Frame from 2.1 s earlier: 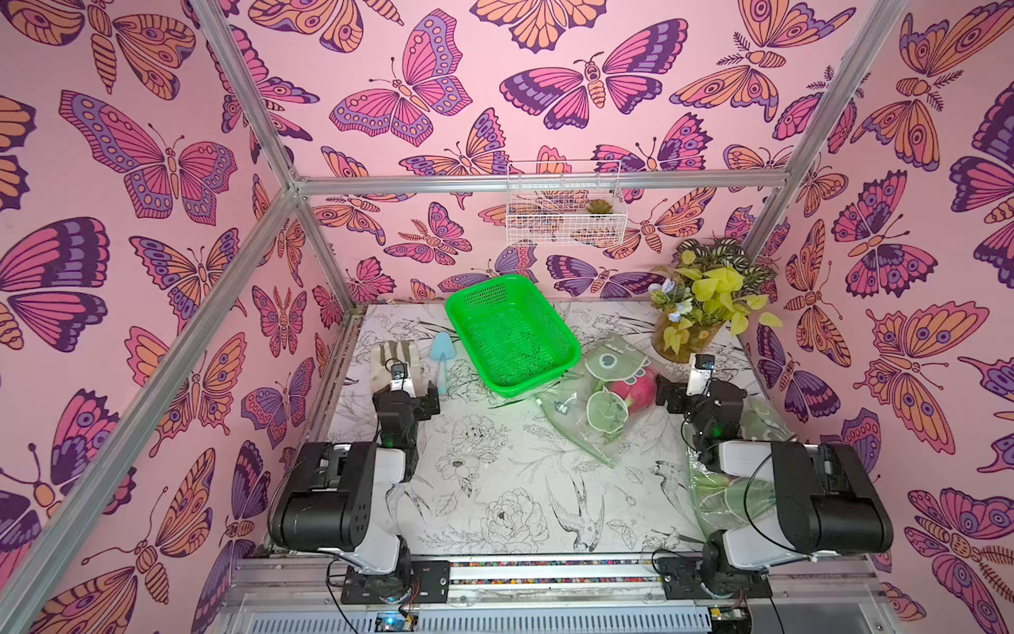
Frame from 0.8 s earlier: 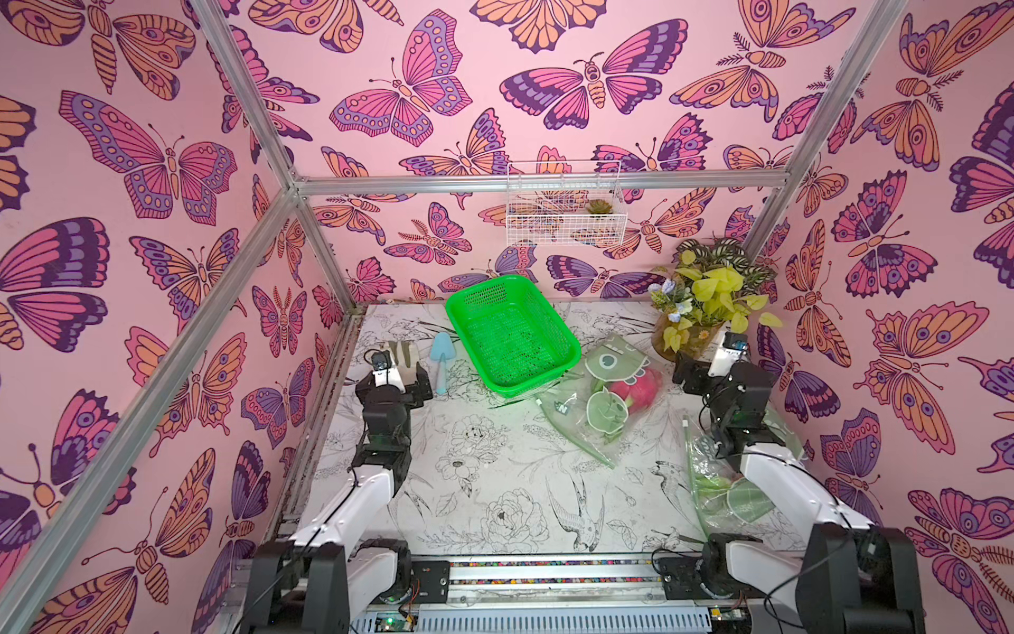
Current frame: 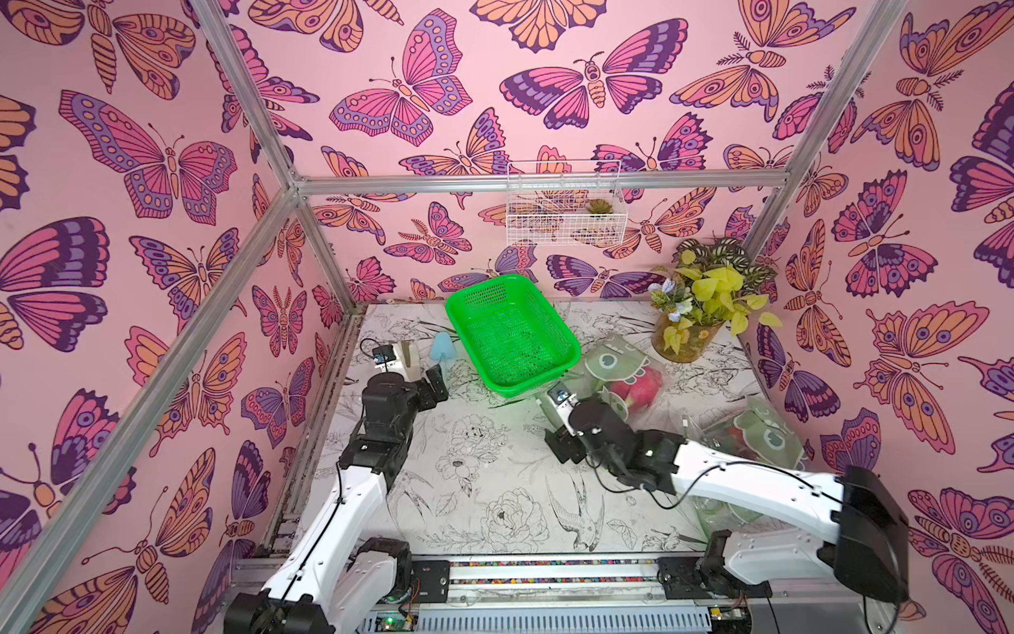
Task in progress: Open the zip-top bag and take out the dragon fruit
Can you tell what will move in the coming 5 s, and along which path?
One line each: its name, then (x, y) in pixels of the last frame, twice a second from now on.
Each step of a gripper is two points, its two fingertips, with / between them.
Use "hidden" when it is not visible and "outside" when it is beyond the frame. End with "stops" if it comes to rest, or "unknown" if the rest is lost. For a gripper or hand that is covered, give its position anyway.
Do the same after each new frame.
clear zip-top bag with green print: (604, 398) (604, 398) (604, 397) (607, 395) (605, 397) (592, 412) (583, 428) stops
pink dragon fruit: (632, 388) (632, 388) (632, 389) (634, 390) (630, 398) (609, 420) (600, 443) stops
pink dragon fruit: (610, 380) (610, 380) (610, 380) (613, 380) (608, 388) (581, 415) (564, 441) (556, 451) stops
robot's left gripper: (397, 378)/(437, 367) (399, 380)/(438, 369) (401, 383)/(440, 372) (403, 385)/(442, 375) (411, 375)/(449, 368) (446, 354)/(478, 360) (495, 353)/(513, 388) (530, 381)/(534, 410) (538, 394)/(539, 408) stops
robot's right gripper: (547, 431)/(578, 404) (551, 448)/(575, 420) (562, 444)/(581, 420) (571, 429)/(581, 417) (585, 408)/(586, 408) (600, 392)/(601, 392) stops

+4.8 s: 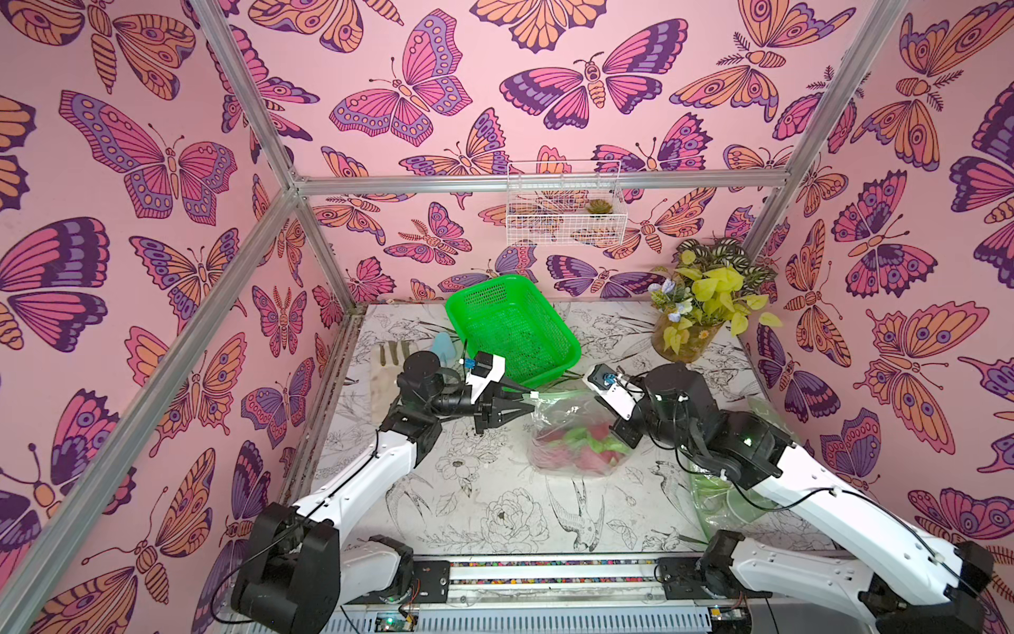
clear zip-top bag with green print: (578, 433) (578, 433) (575, 430) (570, 429) (567, 431) (566, 431) (561, 428) (555, 424) (548, 419) (533, 412) (530, 409)
pink dragon fruit: (597, 450) (597, 449) (593, 446) (587, 443) (583, 444) (583, 444) (577, 443) (568, 443) (558, 442) (540, 437) (537, 435)
pink dragon fruit: (555, 449) (555, 449) (549, 444) (543, 440) (540, 444) (539, 444) (533, 442) (524, 438) (515, 434) (496, 429) (492, 428)
robot's left gripper: (534, 394)/(534, 407) (534, 401)/(534, 401) (532, 385)/(532, 385) (530, 382)/(530, 383) (529, 386)/(529, 386) (530, 385)/(530, 385) (528, 385)/(528, 385) (527, 385)/(527, 385) (509, 371)/(509, 371) (494, 363)/(494, 363) (488, 362)/(488, 362)
robot's right gripper: (596, 398)/(597, 398) (596, 398)/(597, 397) (578, 394)/(588, 371) (540, 399)/(546, 378) (531, 389)/(535, 370) (524, 385)/(526, 377) (525, 383)/(525, 379) (534, 384)/(535, 380) (570, 388)/(570, 385) (588, 391)/(589, 388) (605, 385)/(606, 381)

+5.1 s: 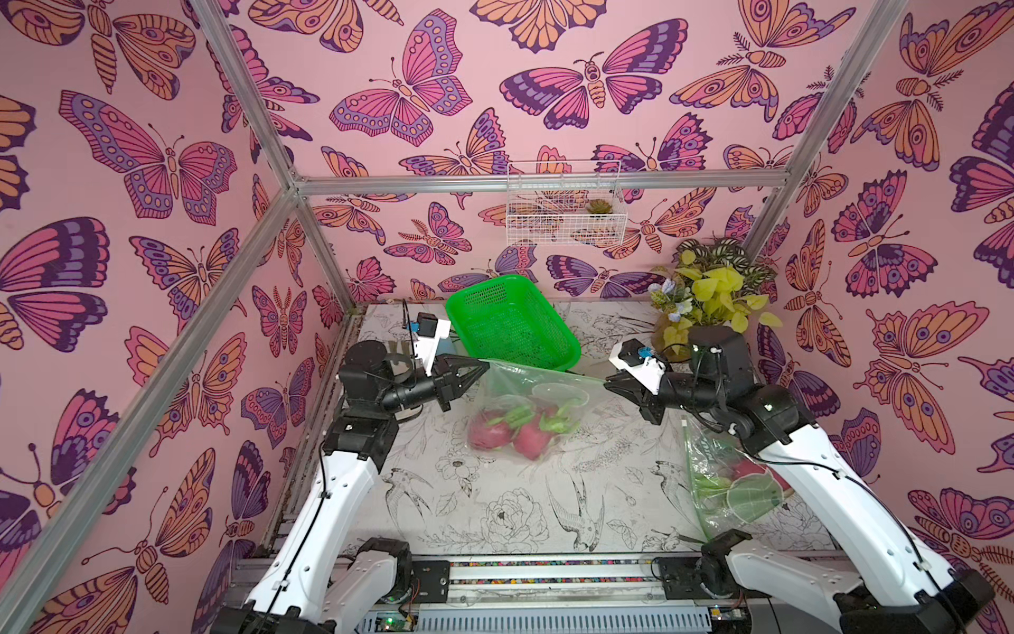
clear zip-top bag with green print: (531, 409) (534, 412) (554, 420) (556, 420) (559, 420) (566, 419) (572, 409) (573, 410) stops
pink dragon fruit: (537, 434) (542, 436) (576, 434) (580, 431) (580, 431) (583, 431) (582, 428) (586, 427) (588, 426) (590, 419) (595, 405)
pink dragon fruit: (493, 428) (499, 431) (532, 444) (538, 447) (537, 446) (536, 445) (538, 434) (542, 434) (543, 434) (547, 432) (557, 431)
robot's left gripper: (487, 362)/(487, 362) (494, 362)/(502, 375) (511, 348)/(523, 362) (542, 382)/(552, 390) (551, 391)/(551, 392) (563, 371)/(563, 371) (593, 353)/(594, 353) (600, 349)/(600, 349) (598, 349)/(599, 349) stops
robot's right gripper: (606, 385)/(607, 382) (609, 390)/(610, 387) (614, 375)/(615, 371) (614, 375)/(615, 371) (613, 377)/(614, 373) (629, 348)/(656, 328) (664, 339)/(691, 343) (621, 367)/(643, 381) (601, 368)/(620, 385) (597, 378)/(611, 388) (614, 380)/(614, 380)

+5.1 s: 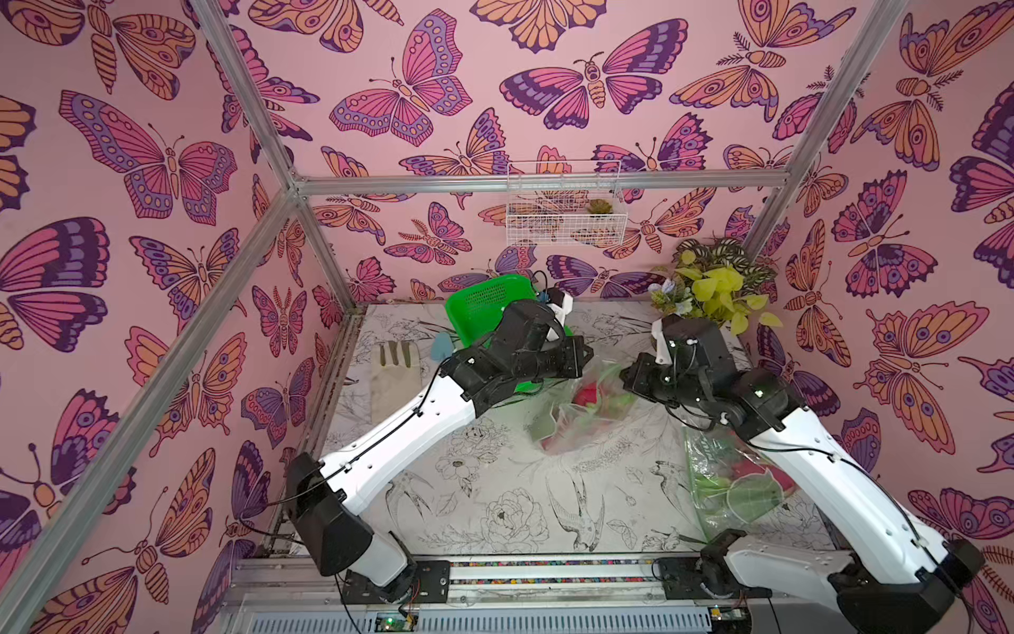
clear zip-top bag with green print: (581, 407) (577, 401) (575, 403) (574, 404) (585, 399) (596, 401) (596, 414) (597, 415) (600, 420) stops
pink dragon fruit: (559, 431) (555, 430) (555, 430) (555, 430) (573, 435) (595, 443) (607, 452) stops
robot's left gripper: (592, 353)/(592, 353) (580, 361)/(580, 361) (580, 363)/(581, 363) (582, 361)/(582, 361) (581, 359)/(581, 359) (574, 356)/(574, 356) (544, 380)/(549, 380) (570, 352)/(579, 355) (591, 380)/(601, 382) (601, 392)/(614, 395) (602, 398)/(614, 401)
robot's right gripper: (620, 375)/(621, 375) (632, 362)/(632, 362) (603, 374)/(620, 382) (587, 373)/(606, 381) (611, 376)/(612, 377) (636, 352)/(637, 352) (612, 378)/(613, 378) (602, 373)/(602, 373) (608, 373)/(609, 373) stops

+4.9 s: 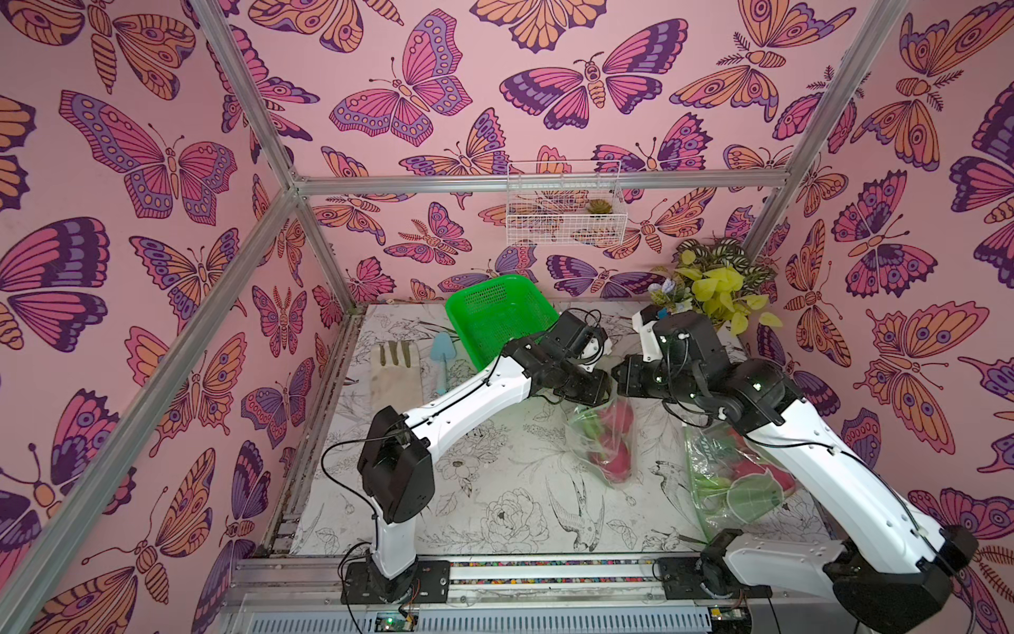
clear zip-top bag with green print: (599, 423) (601, 423) (604, 423) (604, 419) (600, 413) (597, 411) (587, 408) (572, 403) (579, 398) (600, 399) (620, 399)
pink dragon fruit: (610, 417) (608, 412) (606, 406) (605, 399) (600, 392) (601, 385) (602, 369) (609, 344) (581, 297) (530, 304) (529, 310)
pink dragon fruit: (612, 458) (610, 459) (609, 461) (608, 457) (602, 449) (595, 441) (581, 432) (559, 420) (563, 414) (598, 411) (630, 417)
robot's left gripper: (602, 398)/(614, 401) (607, 398)/(608, 399) (612, 379)/(612, 379) (610, 358)/(610, 359) (606, 350)/(607, 350) (601, 342)/(602, 342) (606, 318)/(607, 318) (617, 286)/(618, 286) (585, 228)/(586, 229) (532, 243)/(533, 243) (524, 268)/(525, 268)
robot's right gripper: (611, 372)/(612, 372) (614, 372)/(615, 372) (625, 373)/(626, 373) (629, 370)/(630, 370) (637, 369)/(637, 369) (641, 368)/(642, 369) (633, 372)/(634, 372) (631, 374)/(632, 374) (633, 367)/(634, 367) (634, 356)/(635, 356) (634, 356)/(634, 356)

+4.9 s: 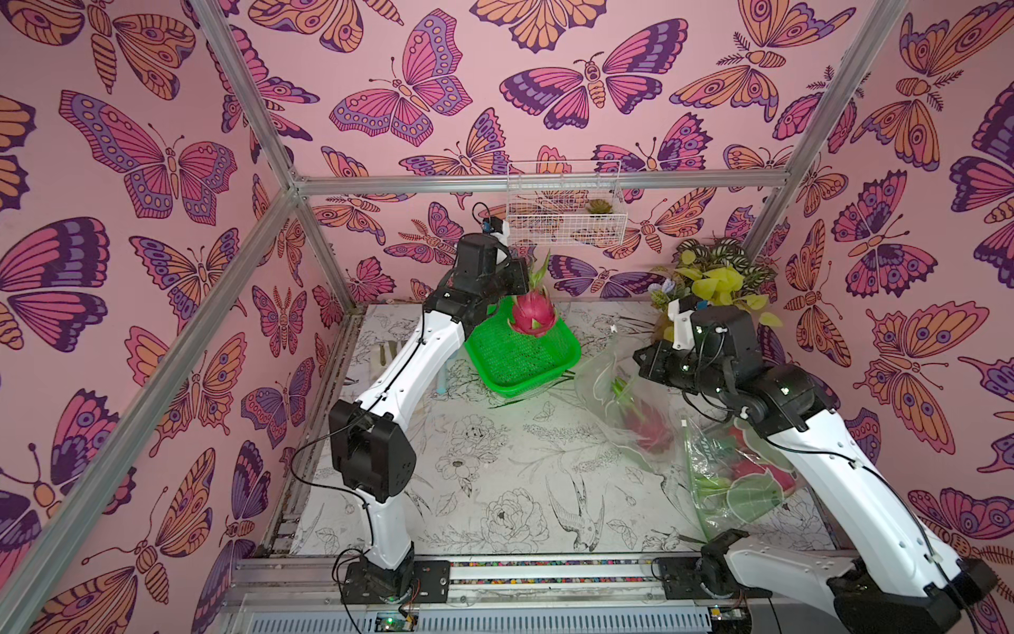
clear zip-top bag with green print: (626, 399) (602, 399) (600, 399) (600, 399) (600, 399) (600, 399) (600, 399) (600, 402) (597, 407) (595, 413) (594, 416)
pink dragon fruit: (534, 309) (515, 314) (513, 309) (510, 308) (499, 311) (487, 319) (496, 321) (499, 322) hidden (499, 322) (499, 322)
pink dragon fruit: (640, 417) (602, 418) stops
robot's left gripper: (526, 267)/(526, 266) (508, 278)/(508, 278) (504, 270)/(505, 270) (501, 268)/(502, 268) (489, 268)/(496, 264) (482, 254)/(490, 250) (483, 250)/(492, 248) (530, 281)/(539, 281) (586, 326)/(591, 328) (597, 363)/(602, 364) (590, 379)/(603, 382)
robot's right gripper: (634, 355)/(635, 355) (628, 355)/(628, 356) (625, 354)/(626, 355) (625, 354)/(626, 355) (625, 355)/(625, 355) (624, 356)/(625, 356) (622, 356)/(623, 357) (618, 357)/(618, 357) (611, 358)/(611, 358) stops

